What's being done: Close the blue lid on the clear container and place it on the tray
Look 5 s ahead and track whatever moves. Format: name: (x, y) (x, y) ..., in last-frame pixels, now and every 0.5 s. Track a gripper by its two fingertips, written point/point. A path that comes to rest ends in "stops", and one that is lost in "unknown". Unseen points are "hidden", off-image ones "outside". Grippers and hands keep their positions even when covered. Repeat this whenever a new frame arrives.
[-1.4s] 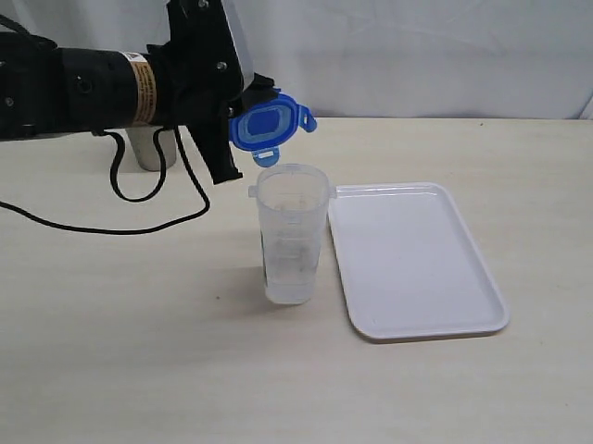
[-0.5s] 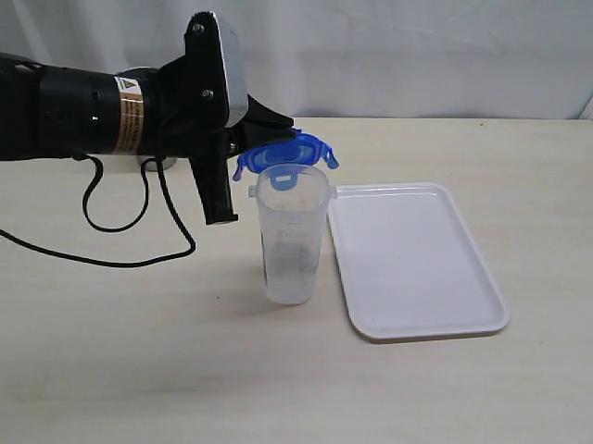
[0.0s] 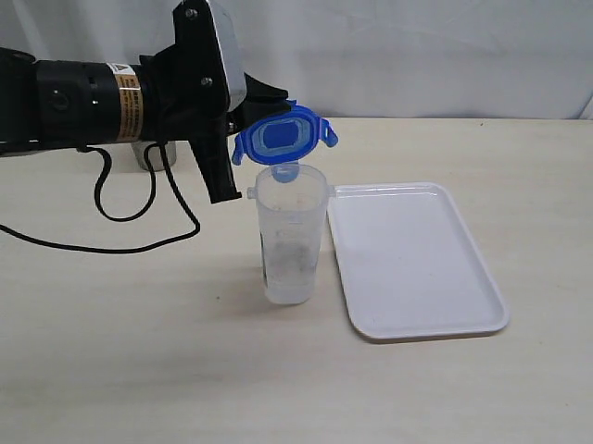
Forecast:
blue lid: (284, 138) (285, 137) (286, 136) (288, 139) (290, 156) (292, 174) (293, 181) (294, 184) stops
robot's left gripper: (287, 101)/(287, 104) (291, 88)/(292, 91) (289, 89)/(289, 92) (290, 115)/(290, 118) (296, 142)/(296, 145) (292, 186)/(292, 189) (298, 202)/(298, 206) (295, 204)/(295, 207) (295, 204)/(295, 207) (297, 212)/(297, 216) (299, 202)/(298, 230)

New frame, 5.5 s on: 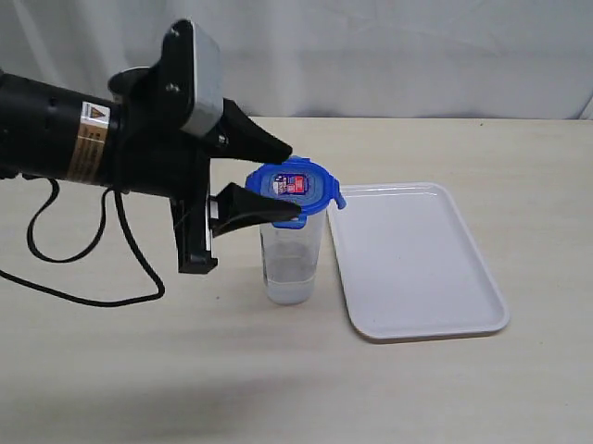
robot's left gripper: (290, 158)/(297, 216) (194, 115)/(194, 115) (216, 140)/(216, 140) (236, 169)/(236, 169) (236, 173)/(236, 173) (234, 169)/(234, 169) (234, 157)/(234, 157) (252, 154)/(252, 155) (255, 172)/(255, 172) (256, 174)/(256, 174) (259, 183)/(260, 183)
robot's right gripper: outside outside outside (563, 143)/(568, 143) (409, 199)/(412, 197) (365, 233)/(367, 229) (357, 220)/(359, 217) (343, 224)/(345, 222) (347, 218)/(349, 215) (351, 207)/(353, 205) (354, 200)/(356, 197)

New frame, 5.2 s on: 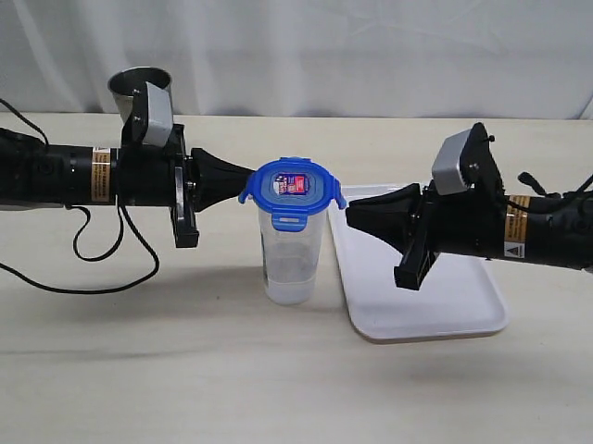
robot's left gripper: (259, 183)/(259, 183) (259, 171)/(259, 172) (261, 180)/(261, 180) (256, 167)/(256, 167) (241, 170)/(241, 170) (251, 176)/(251, 176) (258, 187)/(258, 187) (258, 193)/(258, 193) (251, 193)/(251, 193) (243, 193)/(243, 193) (242, 193)/(242, 193)
robot's right gripper: (353, 206)/(355, 204) (347, 217)/(348, 214) (346, 210)/(347, 207) (337, 239)/(338, 236) (338, 211)/(339, 209) (338, 210)/(339, 207) (340, 207)/(342, 204) (345, 206)/(347, 203) (354, 208)/(356, 205) (379, 156)/(390, 150) (364, 157)/(373, 155)

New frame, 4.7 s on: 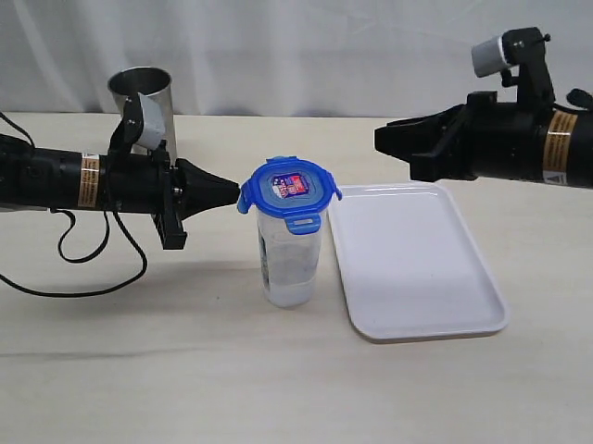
robot's left gripper: (241, 195)/(241, 195) (243, 193)/(243, 193) (245, 192)/(245, 192) (199, 187)/(199, 187) (236, 221)/(242, 263) (265, 223)/(280, 290) (301, 222)/(315, 292) (302, 220)/(317, 289) (305, 216)/(318, 275) (304, 221)/(317, 270) (299, 219)/(313, 263)
robot's right gripper: (385, 130)/(397, 126) (355, 172)/(364, 170) (340, 179)/(349, 177) (406, 160)/(416, 158) (401, 181)/(411, 178) (401, 179)/(411, 176) (401, 179)/(411, 176) (400, 179)/(409, 176) (397, 167)/(410, 166) (359, 116)/(383, 115) (470, 62)/(507, 57)

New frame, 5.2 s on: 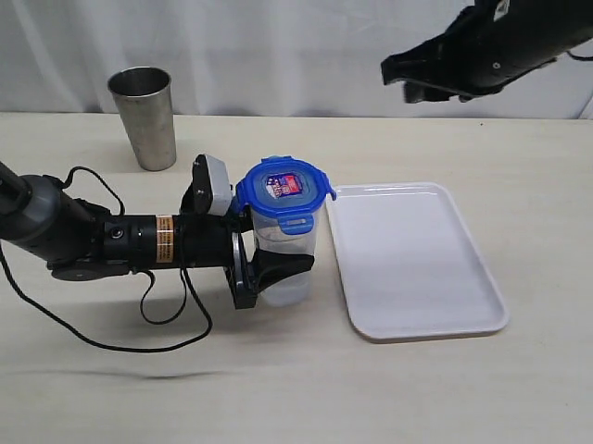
blue lid: (284, 189) (282, 189) (278, 187) (273, 184) (268, 183) (267, 187) (257, 182) (256, 183) (263, 190) (274, 190) (276, 189)
clear plastic container: (284, 236) (284, 236) (281, 234) (277, 232) (274, 231) (272, 232) (265, 228) (264, 228) (269, 231) (277, 233) (278, 233)
robot's left gripper: (298, 219)/(313, 263) (297, 218)/(312, 262) (295, 216)/(311, 259) (293, 215)/(309, 258) (293, 216)/(309, 259) (292, 216)/(307, 259) (285, 212)/(301, 254) (283, 212)/(299, 253) (288, 215)/(302, 260) (294, 217)/(309, 261) (294, 217)/(309, 261)
robot's right gripper: (408, 94)/(440, 92) (307, 177)/(332, 175) (302, 184)/(327, 184) (286, 186)/(316, 186) (288, 188)/(316, 188) (282, 199)/(312, 196) (267, 196)/(295, 195) (264, 196)/(292, 196) (271, 199)/(307, 192) (275, 187)/(315, 169) (291, 211)/(302, 173)

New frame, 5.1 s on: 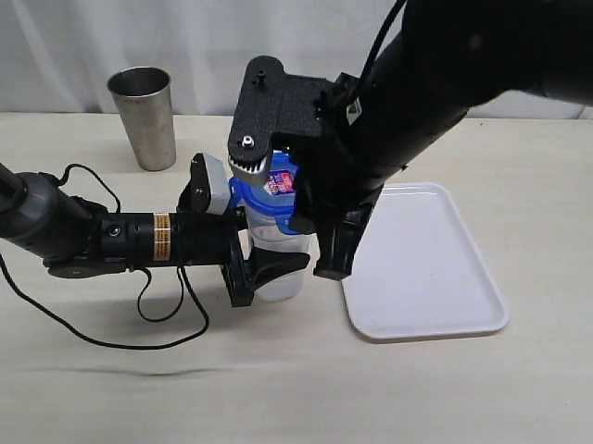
blue lid: (276, 189) (275, 188) (271, 186) (268, 185) (267, 183) (268, 185) (280, 221) (280, 245) (280, 252) (280, 263) (280, 281)
clear plastic container: (278, 233) (277, 232) (275, 231) (272, 229) (271, 228) (271, 229) (279, 244) (278, 251) (278, 254) (277, 260) (276, 270)
robot's left gripper: (294, 217)/(309, 261) (294, 217)/(309, 260) (291, 215)/(308, 256) (290, 214)/(306, 255) (289, 215)/(306, 255) (290, 213)/(305, 255) (303, 222)/(308, 278) (309, 237)/(305, 298) (309, 237)/(306, 298) (310, 242)/(304, 303) (311, 247)/(303, 310)
robot's right gripper: (301, 218)/(309, 179) (294, 226)/(300, 189) (290, 232)/(292, 196) (281, 231)/(278, 199) (283, 225)/(282, 197) (283, 227)/(284, 192) (304, 211)/(316, 165) (288, 235)/(302, 198) (284, 230)/(296, 194) (280, 241)/(290, 211) (283, 262)/(291, 239)

